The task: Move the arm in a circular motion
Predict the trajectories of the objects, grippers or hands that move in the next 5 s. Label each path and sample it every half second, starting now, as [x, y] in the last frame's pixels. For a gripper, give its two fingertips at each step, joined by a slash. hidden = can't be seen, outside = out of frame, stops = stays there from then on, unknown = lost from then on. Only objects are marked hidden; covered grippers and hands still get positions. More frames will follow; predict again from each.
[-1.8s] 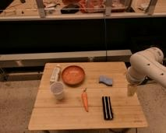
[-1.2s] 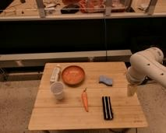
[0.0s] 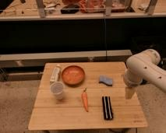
robot's right gripper: [127, 99]/[122, 80] [123, 102]/[117, 82] [112, 105]/[105, 84] [104, 105]/[96, 85] [101, 101]/[92, 81] [96, 96]/[87, 78] [92, 92]/[83, 75] [89, 87]/[80, 71] [90, 83]/[83, 68] [93, 82]/[87, 66] [101, 82]/[96, 67]

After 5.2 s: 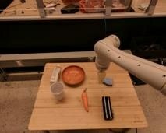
robot's right gripper: [101, 83]/[96, 67] [108, 87]/[104, 71] [111, 92]/[106, 75] [104, 94]/[100, 76] [102, 93]/[98, 76] [100, 90]/[96, 74] [101, 90]/[96, 74] [100, 89]/[95, 74] [98, 88]/[92, 73] [101, 83]/[95, 68] [108, 81]/[103, 66]

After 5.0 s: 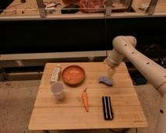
robot's right gripper: [108, 81]/[103, 66] [119, 92]/[115, 75] [128, 109]/[122, 89] [117, 115]/[110, 93] [97, 113]/[87, 92] [85, 98]/[73, 81] [77, 83]/[65, 70] [84, 76]/[75, 63] [90, 76]/[82, 63] [96, 78]/[90, 65] [103, 81]/[97, 67]

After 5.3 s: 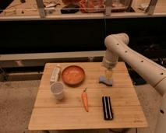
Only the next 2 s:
robot's right gripper: [107, 83]/[102, 69] [115, 89]/[112, 74] [127, 107]/[125, 88] [125, 121]/[121, 97] [104, 117]/[98, 93]

